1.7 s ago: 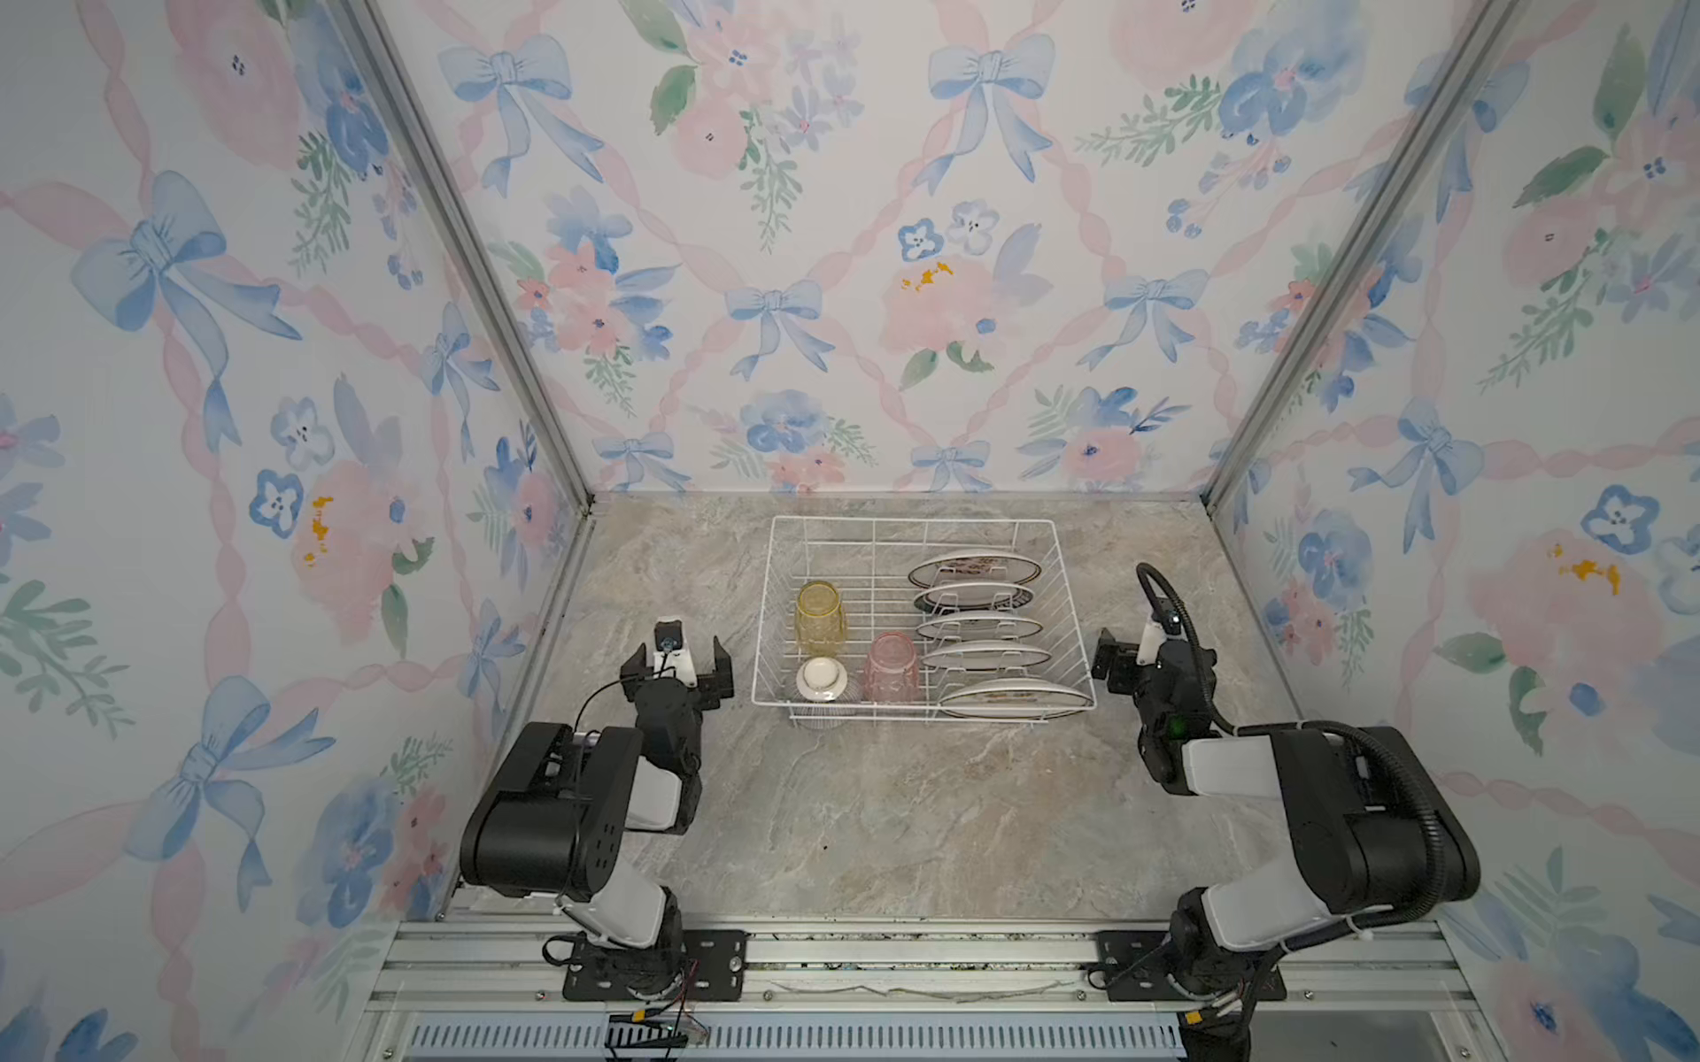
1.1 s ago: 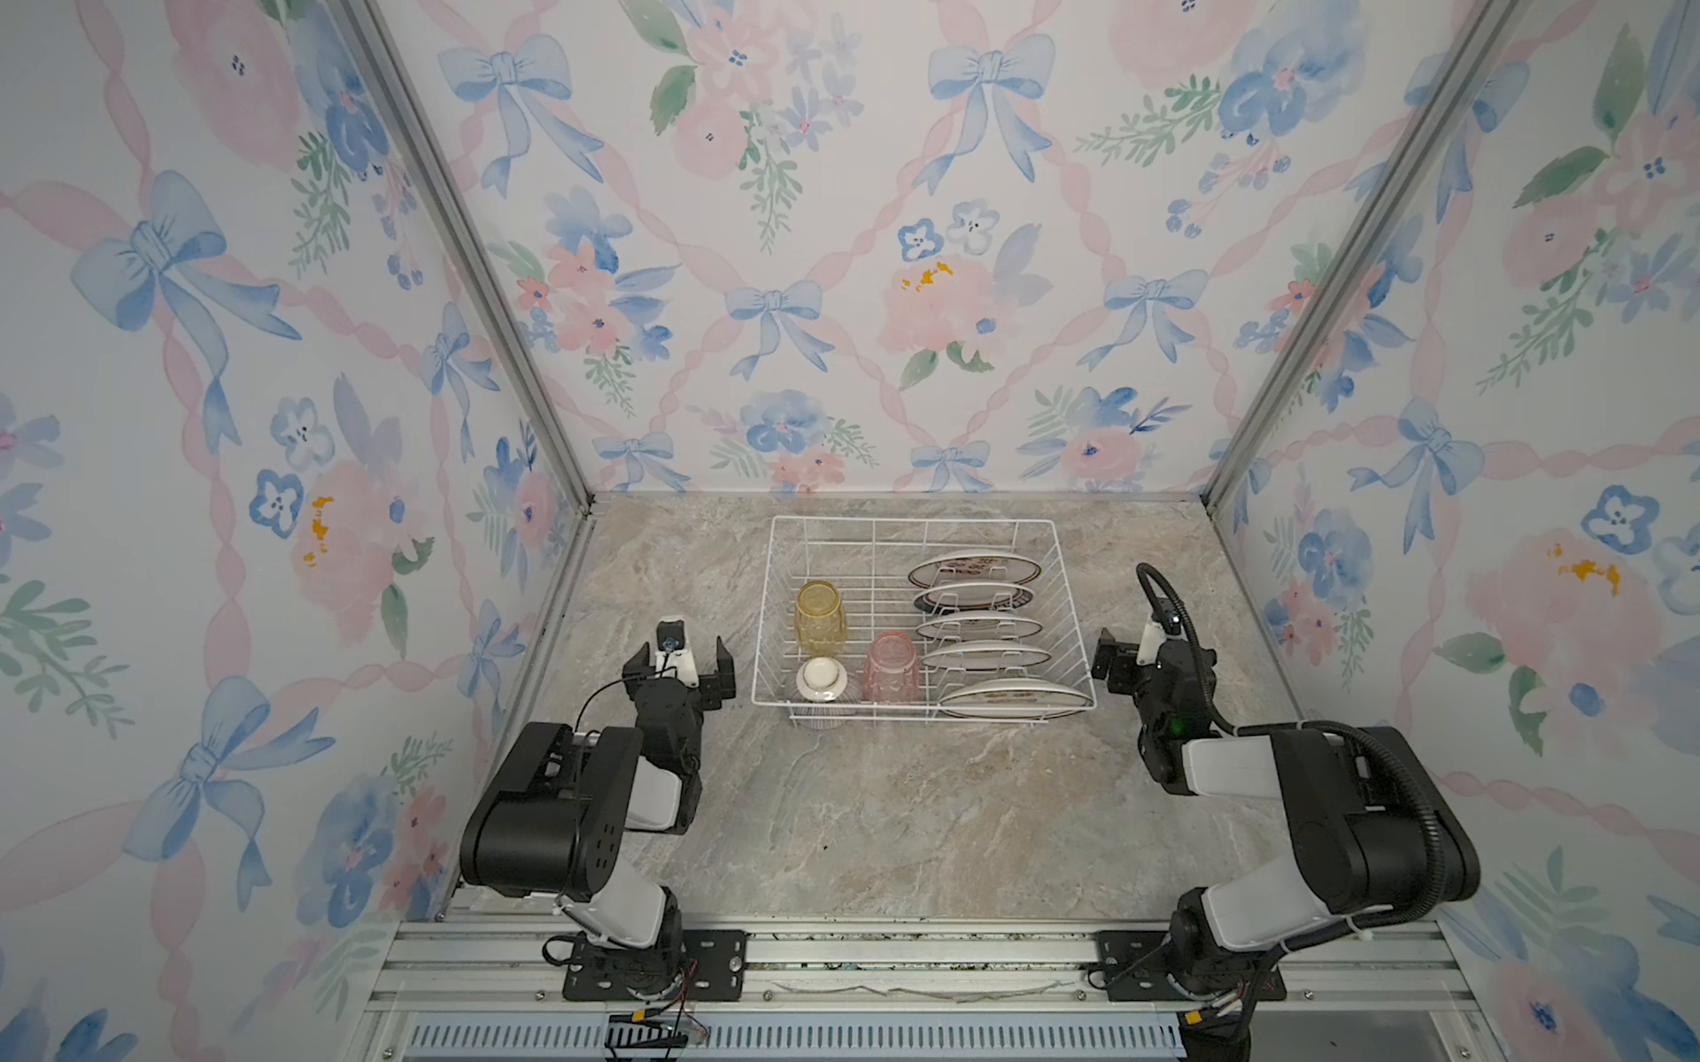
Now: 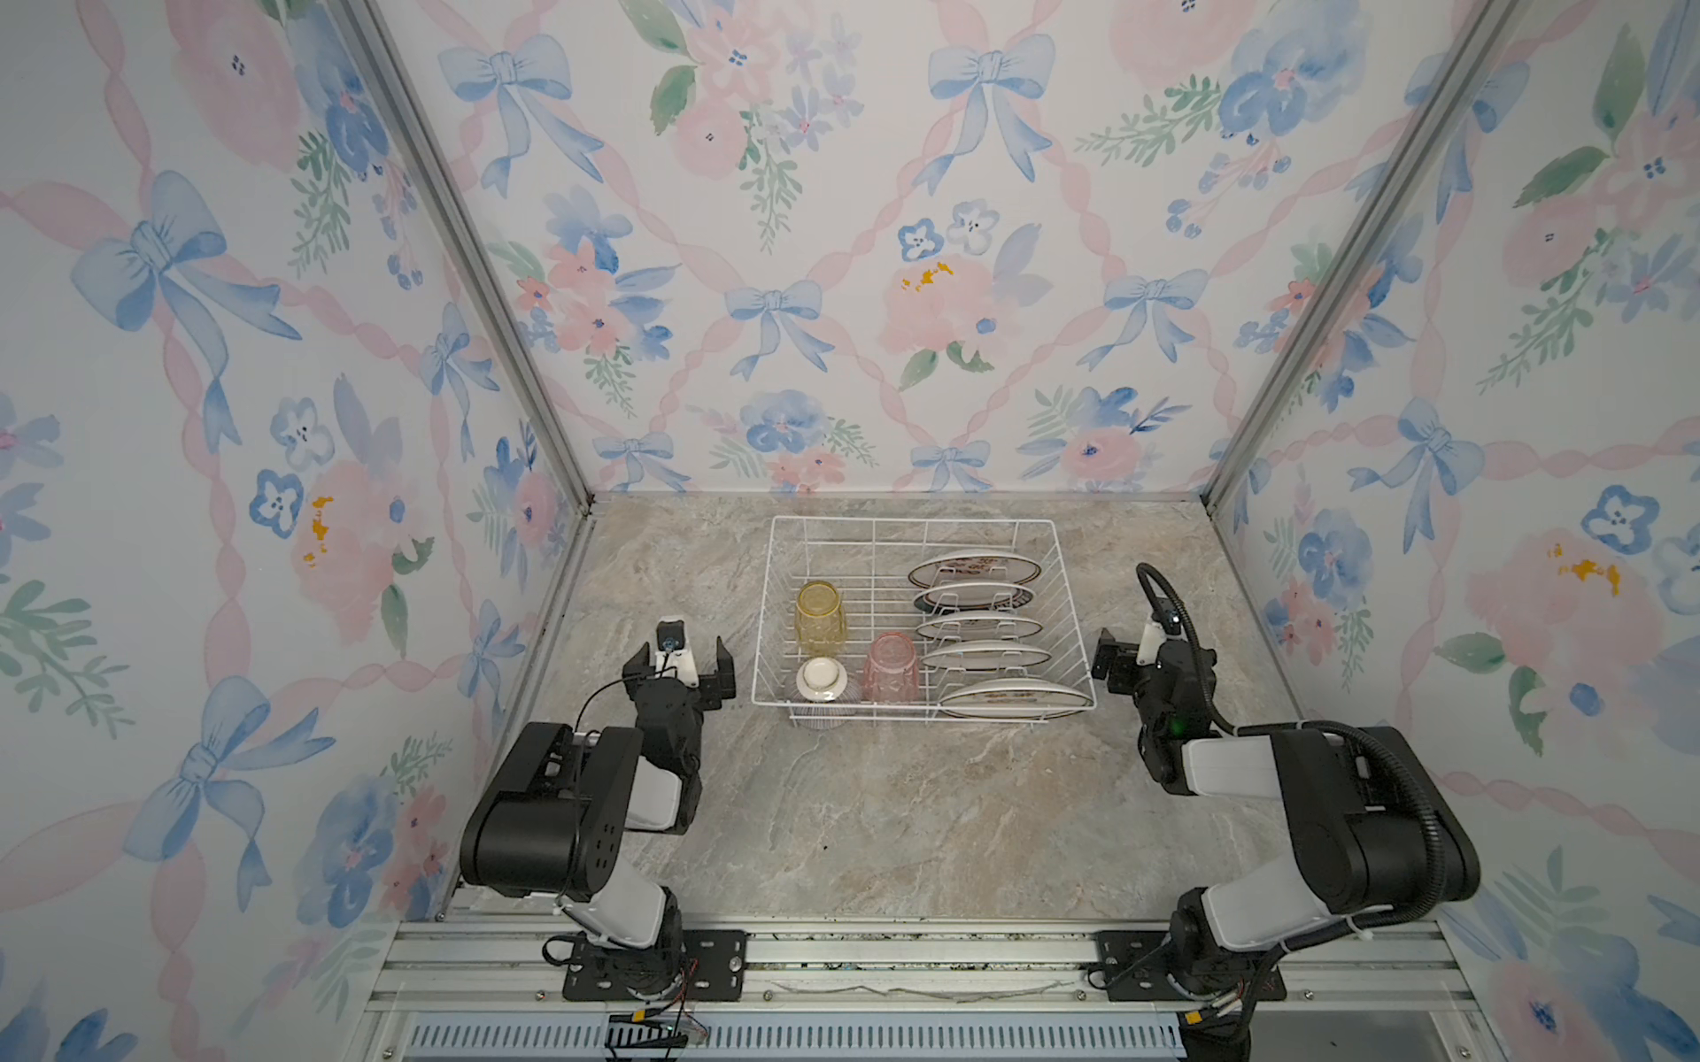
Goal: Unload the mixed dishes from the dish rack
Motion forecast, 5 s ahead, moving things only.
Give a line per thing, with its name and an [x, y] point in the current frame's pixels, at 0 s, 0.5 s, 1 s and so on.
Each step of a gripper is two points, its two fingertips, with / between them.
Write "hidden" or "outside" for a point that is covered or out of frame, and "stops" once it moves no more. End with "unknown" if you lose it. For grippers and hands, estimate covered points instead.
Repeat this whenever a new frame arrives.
robot's left gripper: [652, 645]/[719, 641] [652, 645]/[719, 641] [663, 642]/[729, 643] [665, 641]/[731, 643] [666, 643]/[731, 645] [665, 643]/[730, 644] [676, 643]/[721, 644] [681, 557]/[709, 556] [714, 515]/[755, 515] [758, 540]/[794, 539] [776, 556]/[810, 554]
robot's right gripper: [1103, 633]/[1169, 640] [1103, 633]/[1169, 640] [1103, 633]/[1169, 640] [1103, 633]/[1169, 640] [1103, 633]/[1169, 640] [1103, 633]/[1169, 640] [1103, 633]/[1169, 640] [1104, 634]/[1163, 640] [1149, 517]/[1218, 523] [1051, 604]/[1095, 581] [1018, 686]/[1048, 651]

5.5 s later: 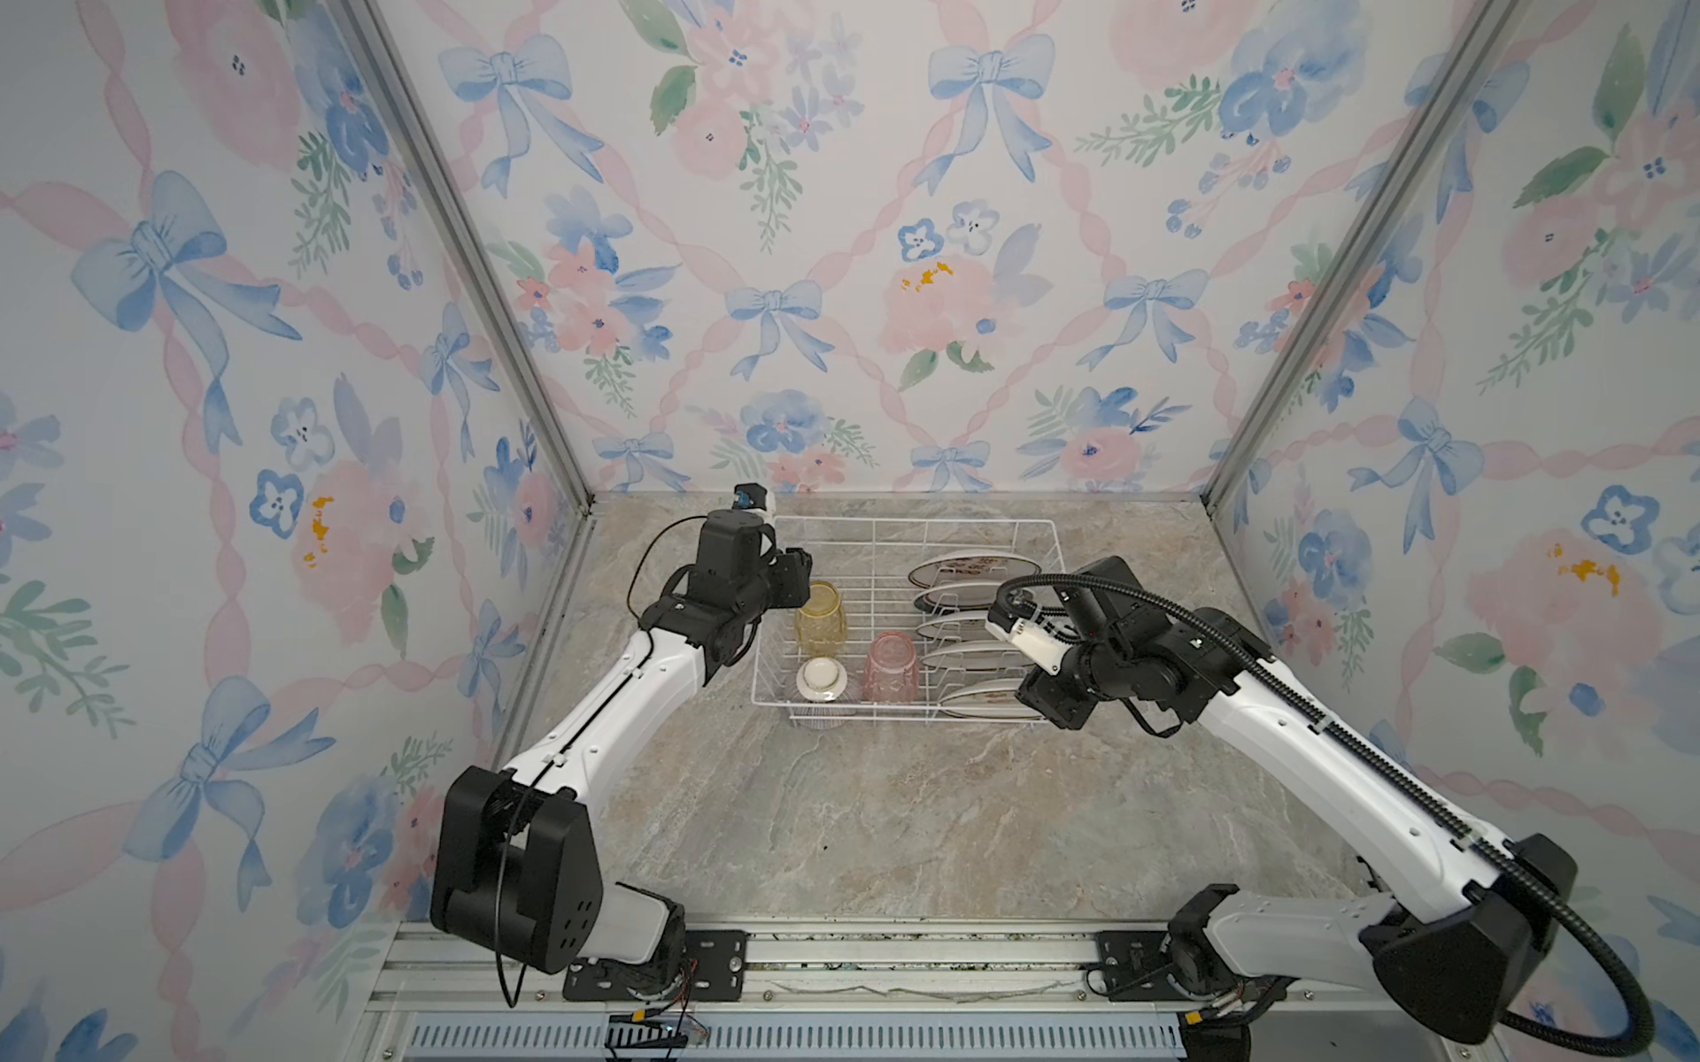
large plate with red characters: [1015, 698] [1015, 698] [1015, 698] [1009, 696] [1002, 696] [997, 692] [1007, 645] [1025, 597] [1088, 552] [1159, 539] [1168, 595]
robot's left gripper: [774, 562]/[809, 560] [745, 595]/[788, 589] [744, 624]/[780, 617] [755, 639]/[784, 633] [757, 637]/[785, 631] [758, 636]/[786, 631] stops
robot's right gripper: [1019, 698]/[1042, 666] [1022, 700]/[1039, 671] [1021, 695]/[1035, 670] [1020, 687]/[1030, 669] [1021, 680]/[1025, 669] [1033, 669]/[1036, 663] [1047, 640]/[1050, 636] [1084, 596]/[1088, 593] [1149, 558]/[1153, 558] [1222, 575]/[1225, 578] [1207, 639]/[1209, 643]

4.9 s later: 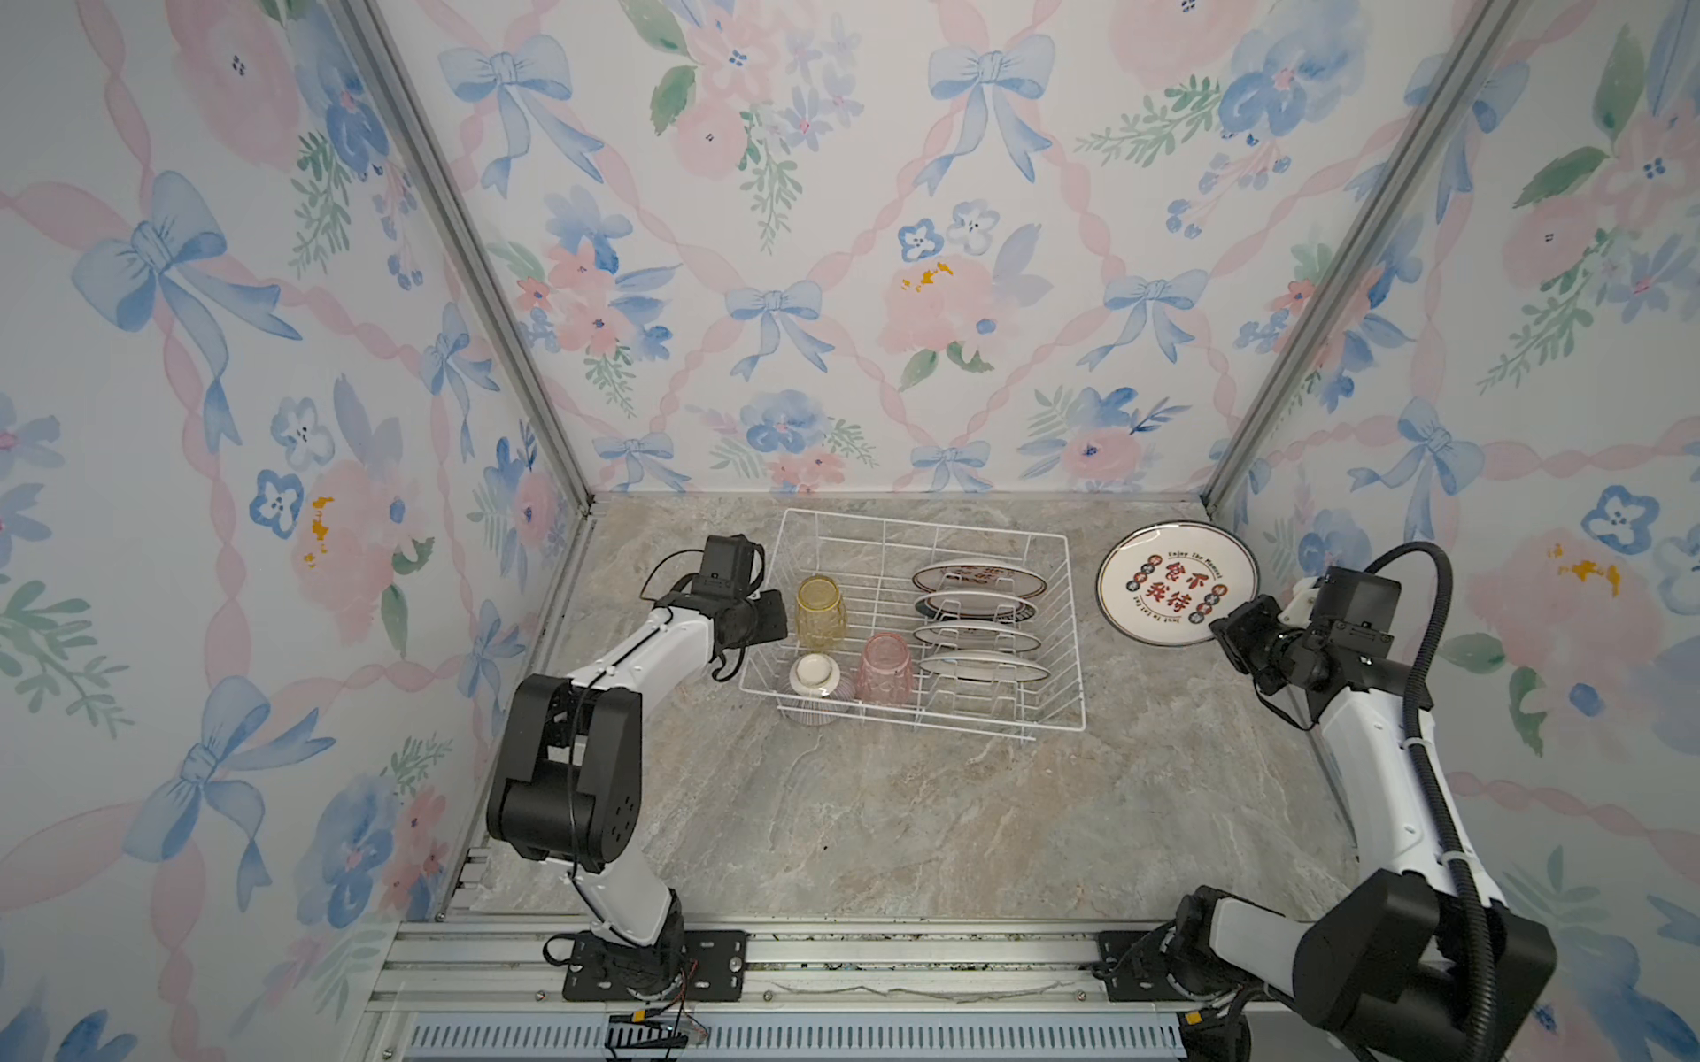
large plate with red characters: [1177, 584] [1142, 627] [1128, 614] stops
robot's right gripper: [1214, 624]/[1217, 628] [1175, 663]/[1177, 666] [1158, 647]/[1159, 651] [1155, 647]/[1158, 658] [1185, 645]/[1196, 666] [1088, 532]/[1103, 526] [987, 586]/[1000, 570] [993, 568]/[1005, 551] stops

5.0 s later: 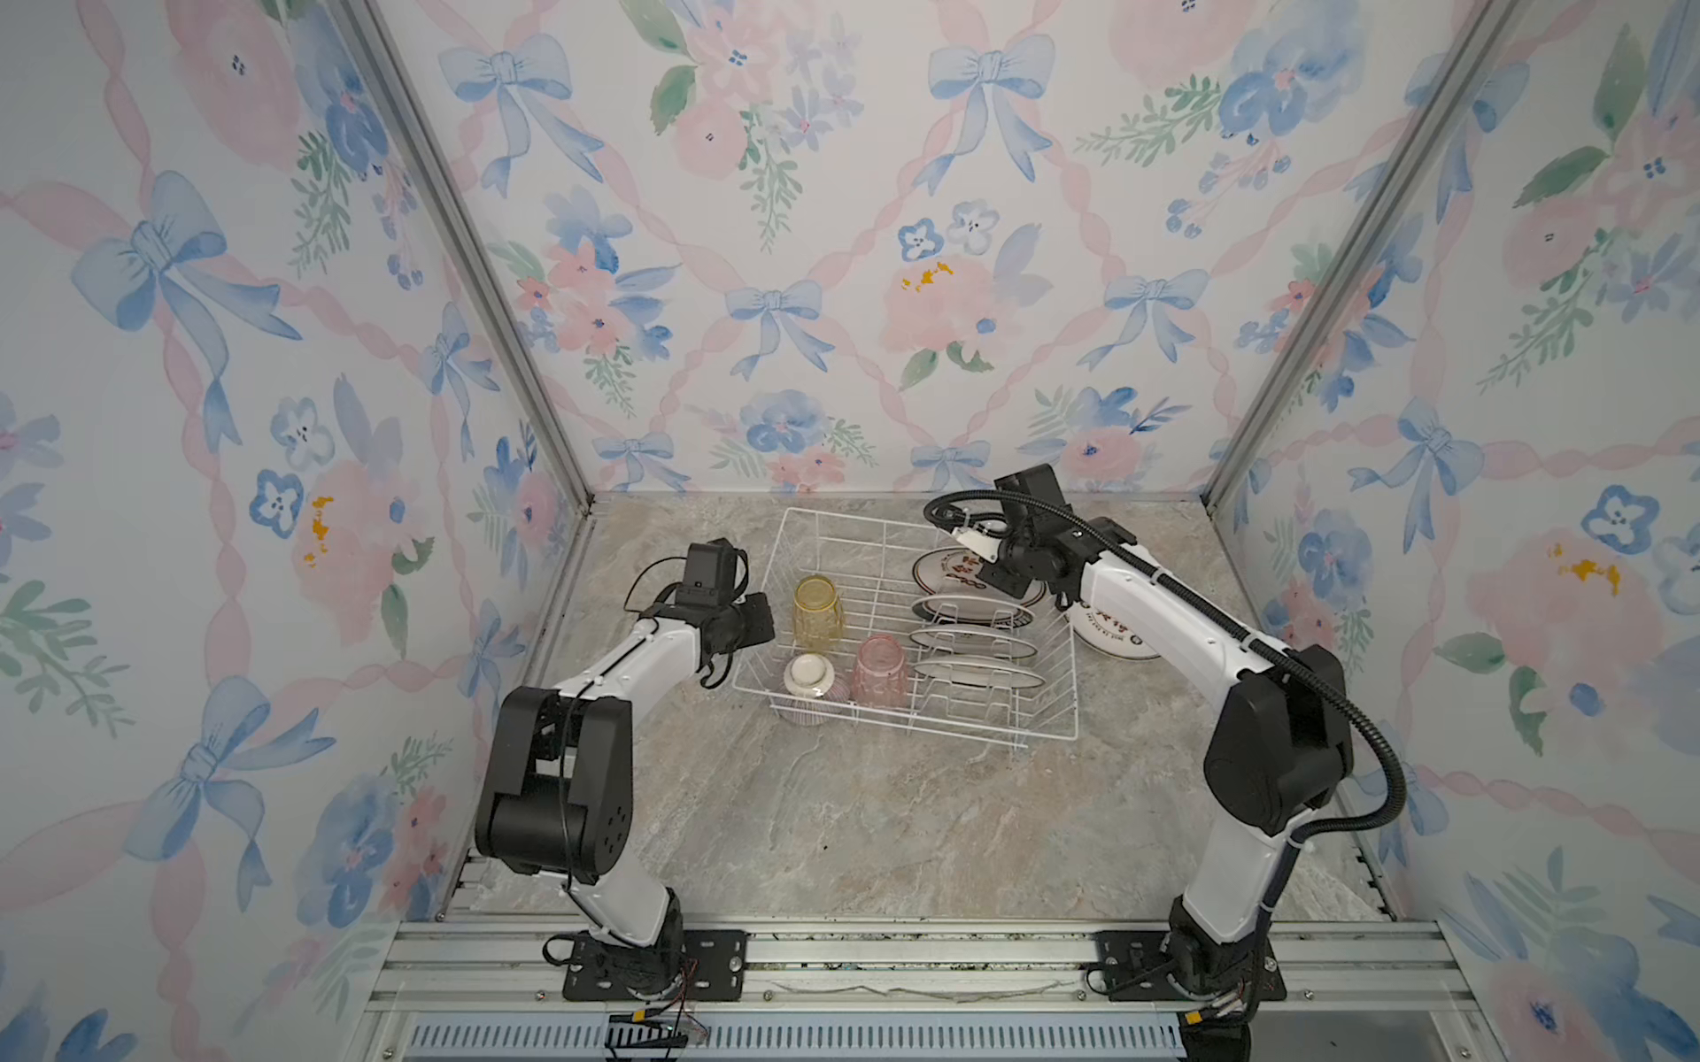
white plate with red characters: [977, 576] [977, 576] [996, 553] [1014, 531] [1054, 502] [1143, 496] [1171, 532] [1139, 596] [1130, 604] [1125, 599] [1117, 592]
robot's right gripper: [989, 557]/[993, 549] [998, 555]/[1001, 550] [1010, 542]/[1012, 538] [1033, 519]/[1036, 515] [1102, 504]/[1107, 502] [1223, 498]/[1227, 500] [1211, 579]/[1213, 583] [1173, 627]/[1175, 631] [1164, 637]/[1165, 641] [1154, 629]/[1155, 633] [1146, 622]/[1148, 630]

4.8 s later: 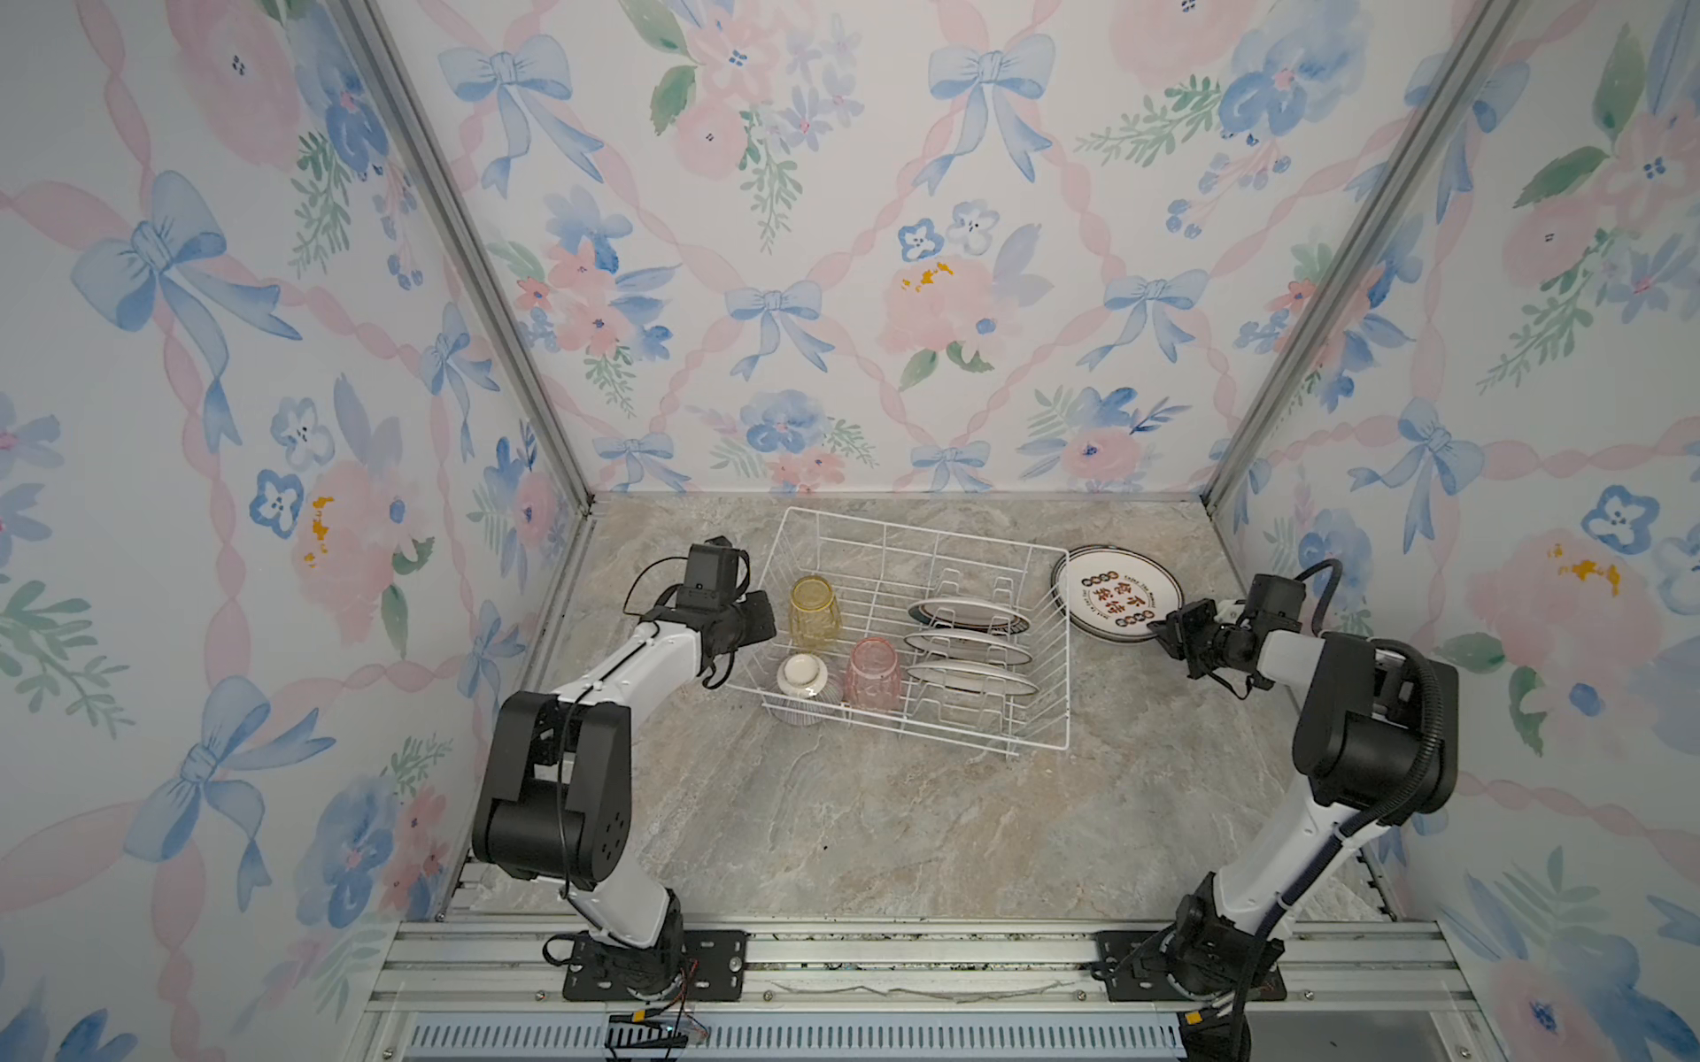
robot's right gripper: [1149, 625]/[1150, 629] [1144, 617]/[1148, 633] [1146, 615]/[1154, 638] [1159, 606]/[1172, 631] [1153, 619]/[1167, 645] [1146, 630]/[1162, 656] [1171, 579]/[1193, 602] [1058, 586]/[1083, 594] [1022, 604]/[1043, 589] [992, 615]/[1007, 594] [980, 614]/[994, 591]

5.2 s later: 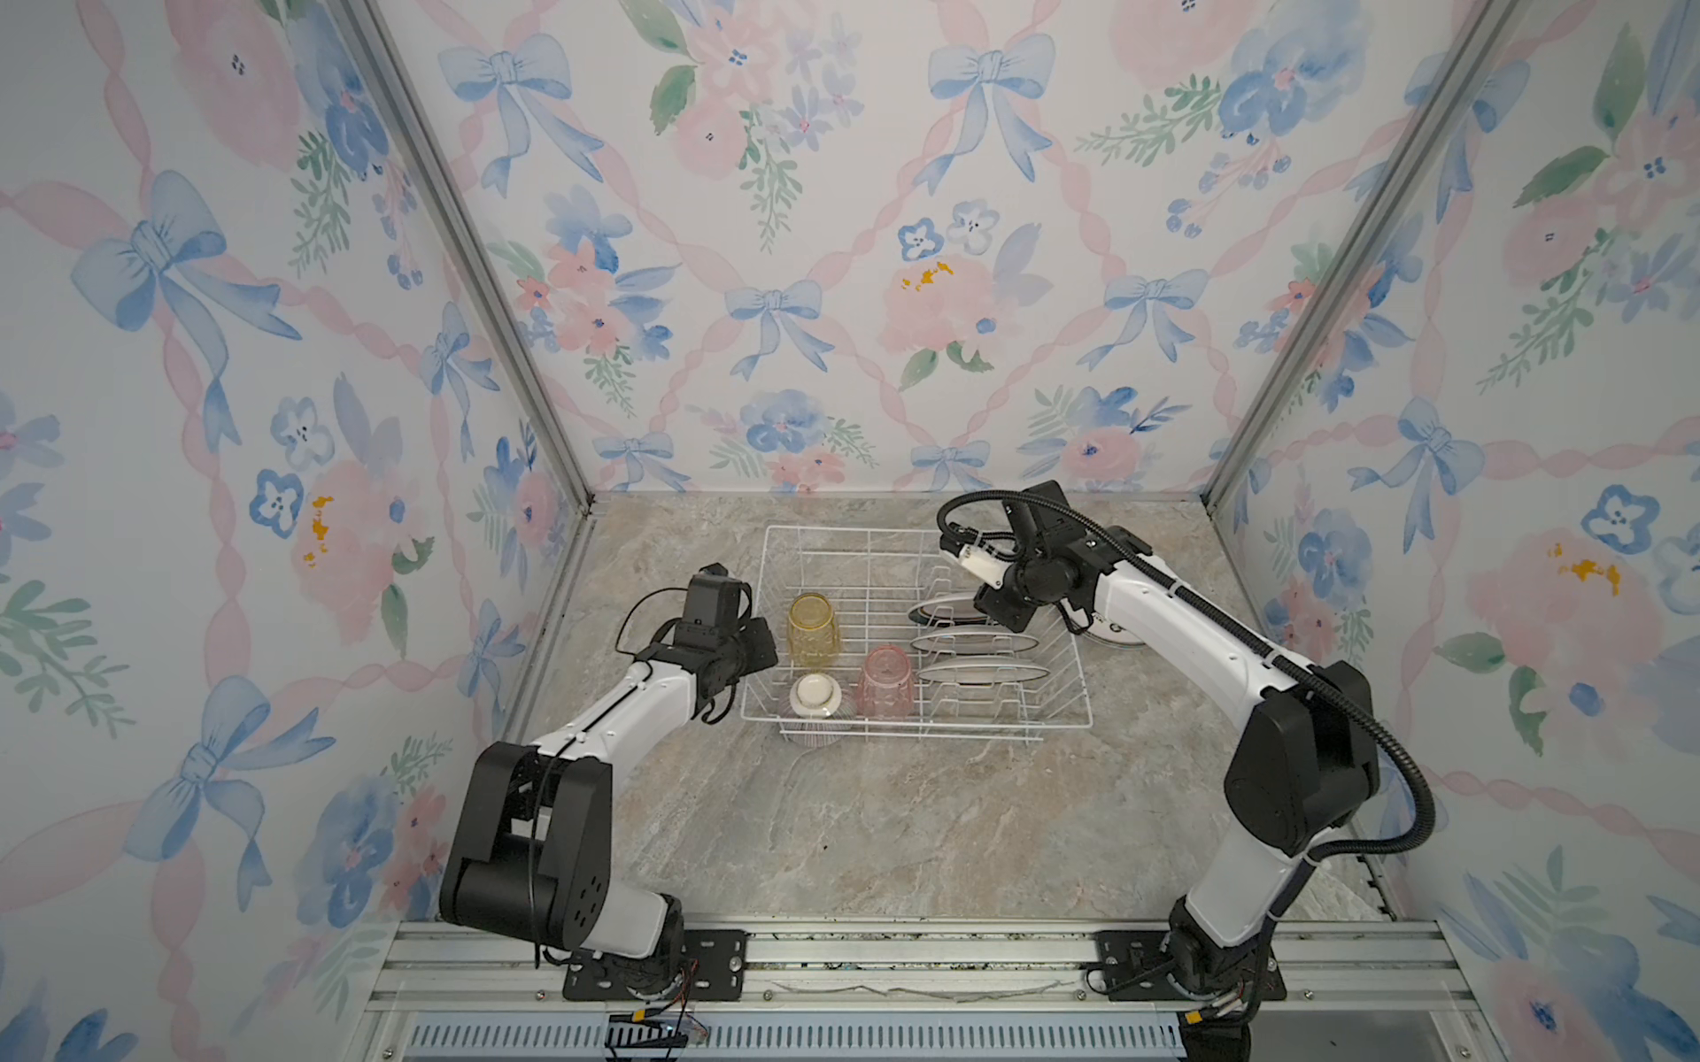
green-rimmed plate: [970, 613] [963, 610] [959, 608] [961, 598] [976, 559] [1049, 490] [1135, 477] [1149, 528] [1134, 571] [1122, 583] [1118, 584]
robot's right gripper: [977, 608]/[990, 586] [970, 594]/[976, 582] [974, 588]/[976, 582] [981, 579]/[983, 575] [1005, 535]/[1008, 532] [1082, 488]/[1085, 487] [1184, 493]/[1187, 495] [1188, 561]/[1189, 564] [1157, 602]/[1158, 605] [1149, 608]/[1149, 611] [1144, 606]/[1148, 620]

